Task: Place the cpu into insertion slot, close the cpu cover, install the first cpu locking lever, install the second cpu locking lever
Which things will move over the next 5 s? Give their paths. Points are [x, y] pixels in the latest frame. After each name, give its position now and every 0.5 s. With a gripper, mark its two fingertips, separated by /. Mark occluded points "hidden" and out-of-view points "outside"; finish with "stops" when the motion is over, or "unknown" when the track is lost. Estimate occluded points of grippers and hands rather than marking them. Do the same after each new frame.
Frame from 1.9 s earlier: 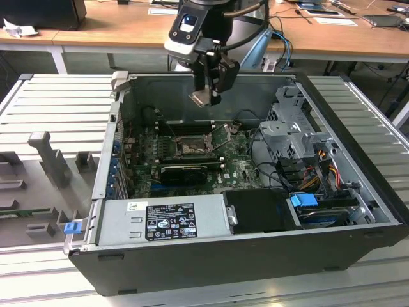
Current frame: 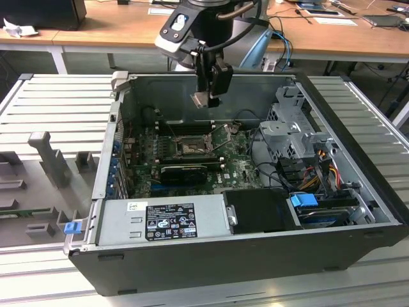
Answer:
square cpu chip: [206, 99] [206, 100] [206, 101] [207, 103] [207, 104] [207, 105] [206, 106] [206, 108] [206, 109] stops
gripper: [212, 107]/[204, 94] [212, 108]/[205, 95] [211, 110]/[205, 96] [211, 111]/[205, 98] [211, 112]/[205, 98] [211, 113]/[205, 99] [211, 115]/[205, 101] [210, 116]/[205, 102] [210, 117]/[205, 104] [210, 119]/[205, 105] [210, 121]/[205, 108]

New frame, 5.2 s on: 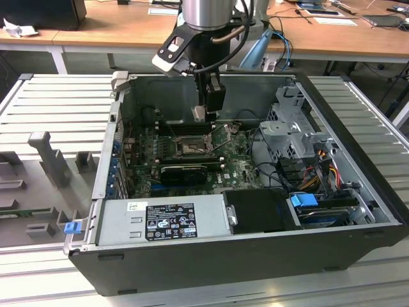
square cpu chip: [205, 113] [205, 115] [204, 118] [204, 120] [204, 122] [203, 125] [202, 129] [202, 133] [201, 136] [199, 138] [198, 140]
gripper: [210, 122]/[204, 109] [209, 125]/[204, 112] [209, 128]/[204, 114] [209, 129]/[204, 116] [208, 131]/[204, 117] [206, 134]/[204, 121] [205, 137]/[203, 124] [204, 142]/[202, 128] [204, 145]/[202, 132] [202, 146]/[201, 133] [199, 148]/[197, 135]

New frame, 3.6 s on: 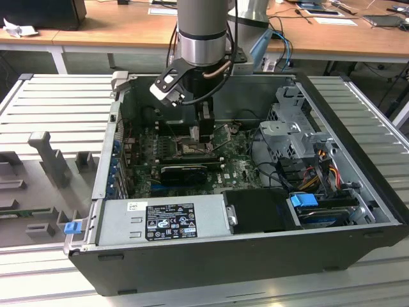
square cpu chip: [202, 134] [200, 136] [199, 139] [197, 141] [196, 142] [195, 144] stops
gripper: [204, 143]/[202, 129] [204, 146]/[202, 132] [202, 146]/[200, 133] [198, 148]/[196, 135] [196, 150]/[194, 137] [195, 151]/[193, 139] [195, 153]/[193, 141] [194, 154]/[193, 142] [195, 155]/[193, 140] [195, 153]/[193, 139] [194, 146]/[194, 143]

